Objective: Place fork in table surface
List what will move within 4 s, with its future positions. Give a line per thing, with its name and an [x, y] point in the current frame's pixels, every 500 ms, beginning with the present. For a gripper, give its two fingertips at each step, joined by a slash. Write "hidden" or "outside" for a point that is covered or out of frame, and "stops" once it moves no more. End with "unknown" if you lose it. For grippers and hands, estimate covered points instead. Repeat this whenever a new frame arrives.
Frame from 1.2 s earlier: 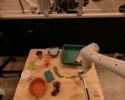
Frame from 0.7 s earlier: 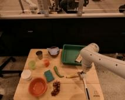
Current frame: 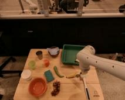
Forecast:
metal fork: [83, 73] [82, 77] [80, 81] [77, 85] [75, 88] [72, 87] [71, 86] stops
robot's right gripper: [83, 74]/[82, 73] [82, 78]/[82, 77] [83, 82]/[82, 81] [80, 85]/[79, 85] [77, 88]/[77, 87] [74, 86]/[73, 85] [74, 85]/[73, 84] [76, 89]/[71, 81] [77, 91]/[70, 79]

